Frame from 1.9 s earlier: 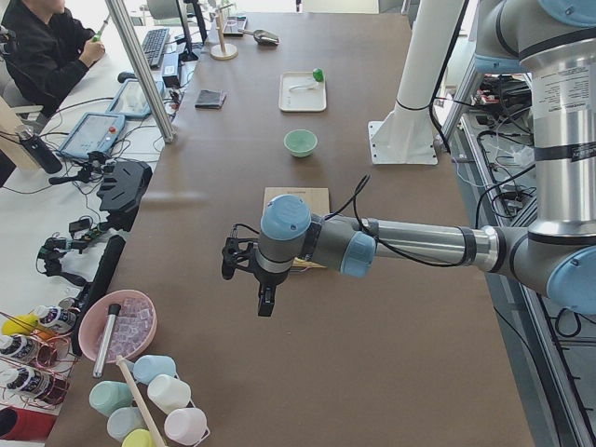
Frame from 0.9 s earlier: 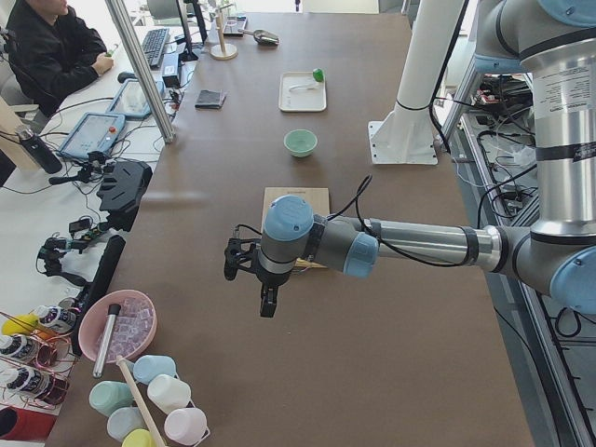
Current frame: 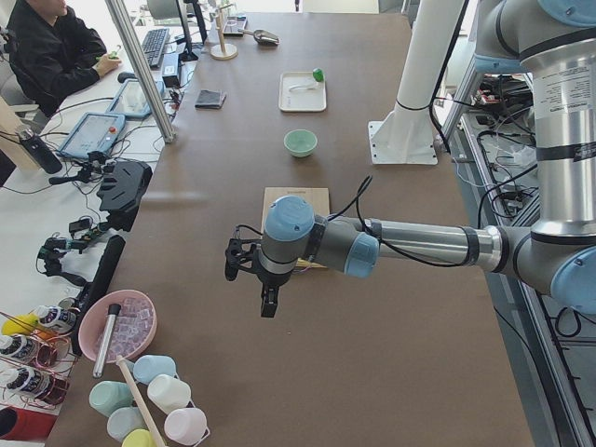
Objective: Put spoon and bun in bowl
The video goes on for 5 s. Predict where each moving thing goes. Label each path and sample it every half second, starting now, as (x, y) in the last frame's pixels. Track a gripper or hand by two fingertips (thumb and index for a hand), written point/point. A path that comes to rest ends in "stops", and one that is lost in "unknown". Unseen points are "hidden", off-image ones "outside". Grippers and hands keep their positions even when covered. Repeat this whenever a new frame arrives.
human hand on the right: outside outside outside outside outside outside outside outside outside (58, 47)/(60, 59) (58, 32)/(57, 37)
robot's left gripper: (265, 312)/(268, 278) (265, 311)/(268, 277) (270, 307)/(272, 273) (273, 306)/(275, 272) (273, 306)/(275, 272) (273, 305)/(275, 272) (258, 288)/(264, 256) (236, 252)/(251, 224) (237, 227)/(254, 204) (250, 219)/(263, 197) (259, 210)/(271, 189)
robot's right gripper: (296, 11)/(294, 4) (296, 12)/(295, 5) (296, 12)/(295, 6) (297, 13)/(296, 6) (297, 13)/(296, 6) (297, 12)/(296, 6) (294, 13)/(292, 6) (283, 20)/(280, 14) (280, 36)/(273, 31) (282, 51)/(276, 45) (292, 73)/(285, 66)

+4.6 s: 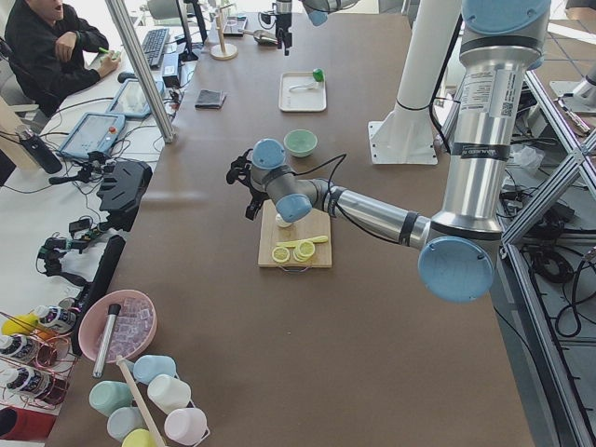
white spoon: (304, 87) (304, 87) (304, 87) (304, 87) (304, 87) (303, 86) (298, 85) (295, 87) (294, 92) (292, 96) (294, 108)
white bun: (284, 220) (284, 220) (284, 220) (284, 220) (284, 220) (284, 220) (284, 220) (284, 220) (284, 220) (284, 220) (275, 205)
human hand on the right: (58, 47)/(60, 59) (59, 30)/(56, 33) (59, 13)/(53, 7) (60, 10)/(53, 3) (60, 10)/(53, 3) stops
robot's left gripper: (252, 217)/(265, 196) (259, 210)/(271, 189) (258, 210)/(271, 189) (257, 209)/(269, 188) (257, 208)/(269, 188) (256, 208)/(269, 188) (259, 210)/(272, 191) (272, 217)/(284, 198) (280, 228)/(292, 210) (284, 224)/(290, 215) (281, 212)/(283, 209)
robot's right gripper: (284, 54)/(277, 48) (292, 76)/(286, 69) (295, 87)/(290, 79) (295, 90)/(292, 84) (294, 88)/(294, 87) (293, 86)/(293, 84) (286, 84)/(286, 82) (280, 90)/(280, 88) (278, 97)/(278, 95) (275, 98)/(276, 97) (274, 106)/(275, 105)

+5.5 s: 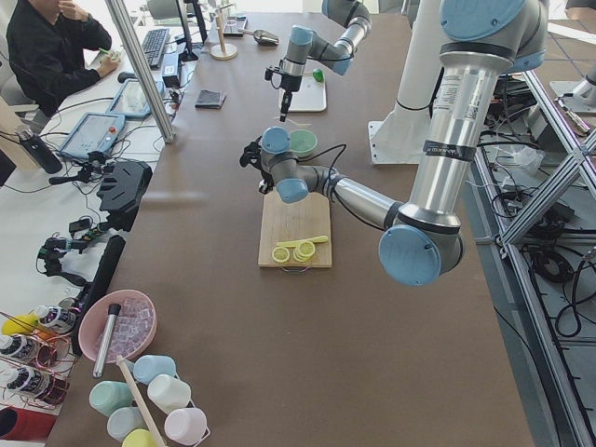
white spoon: (296, 123) (300, 135) (300, 138) hidden hidden (289, 141) stops
white bun: (264, 186) (260, 180) (259, 178) (263, 163) (267, 151) hidden hidden hidden hidden (304, 146) (304, 146)
robot's left gripper: (270, 190)/(271, 188) (266, 182)/(268, 180) (266, 182)/(267, 180) (264, 168)/(265, 166) (286, 141)/(286, 139) (303, 135)/(304, 133) (304, 140)/(307, 126) (298, 141)/(302, 121) (270, 170)/(281, 152) (241, 229)/(259, 211) (239, 280)/(255, 255)
robot's right gripper: (279, 121)/(280, 119) (286, 131)/(287, 129) (287, 133)/(287, 130) (282, 126)/(285, 117) (278, 97)/(279, 90) (279, 82)/(279, 75) (280, 75)/(280, 69) (278, 68)/(278, 61) (279, 46)/(277, 39) (284, 31)/(278, 23) (288, 31)/(283, 22)

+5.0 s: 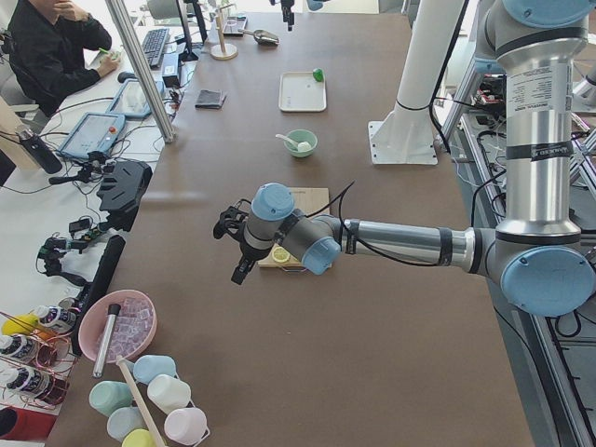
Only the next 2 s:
robot's left gripper: (239, 279)/(255, 255) (240, 295)/(252, 267) (245, 292)/(254, 263) (252, 304)/(258, 273) (252, 305)/(258, 274)
robot's right gripper: (288, 31)/(283, 22) (288, 25)/(285, 16) (293, 18)/(292, 11) stops

